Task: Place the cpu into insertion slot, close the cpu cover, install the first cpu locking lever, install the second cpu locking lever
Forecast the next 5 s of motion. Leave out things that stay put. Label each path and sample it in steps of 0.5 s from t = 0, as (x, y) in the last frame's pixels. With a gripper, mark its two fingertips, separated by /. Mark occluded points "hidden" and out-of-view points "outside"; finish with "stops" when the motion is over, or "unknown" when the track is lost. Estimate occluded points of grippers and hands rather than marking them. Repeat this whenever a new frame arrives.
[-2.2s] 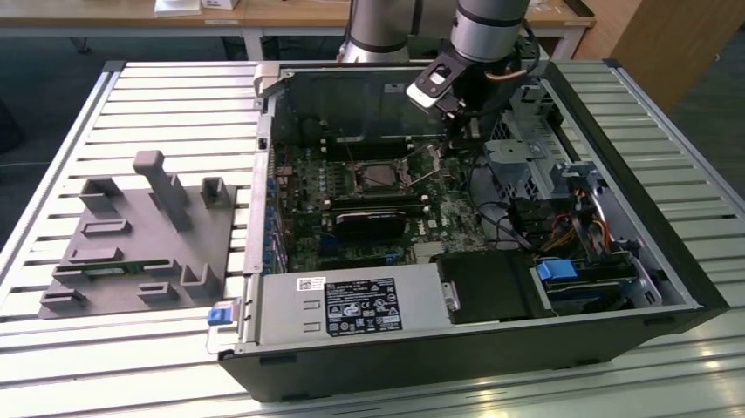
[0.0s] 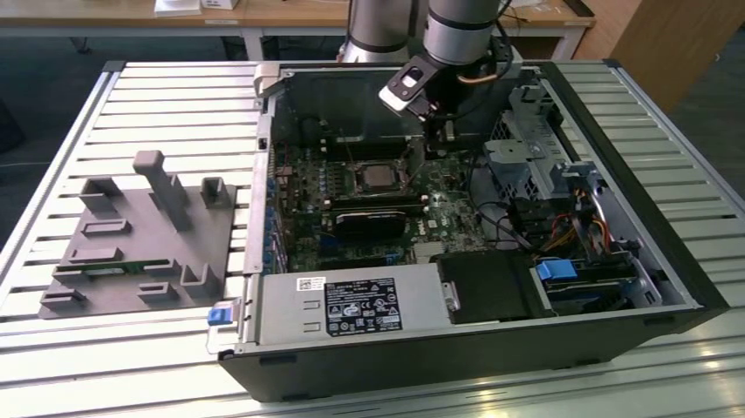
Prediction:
metal CPU locking lever: (414, 166) (411, 165) (407, 165) (403, 164) (399, 164) (393, 165) (389, 168) (386, 170) stops
gripper: (435, 175)/(435, 175) (428, 176)/(428, 176) (421, 177)/(420, 177) (412, 178)/(412, 178) (401, 181)/(401, 181) (391, 185)/(391, 184) (387, 188)/(387, 188) (382, 191)/(382, 191) (378, 193)/(378, 193) stops

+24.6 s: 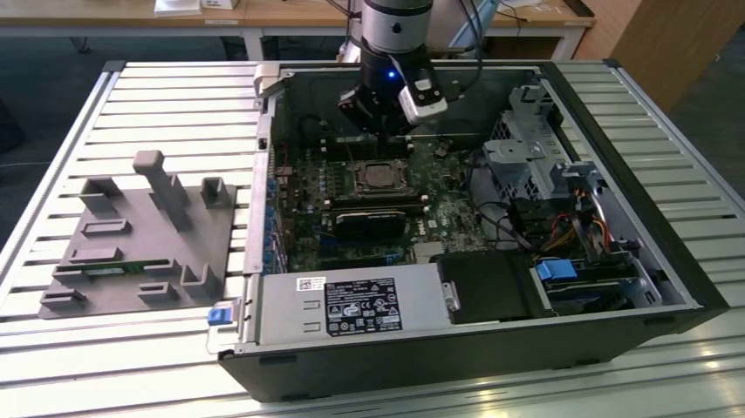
gripper: (387, 172)/(386, 172) (386, 172)/(386, 172) (379, 173)/(379, 173) (371, 174)/(370, 174) (362, 175)/(362, 175) (352, 177)/(351, 177) (346, 177)/(346, 177) (343, 174)/(343, 174) (341, 170)/(341, 170) stops

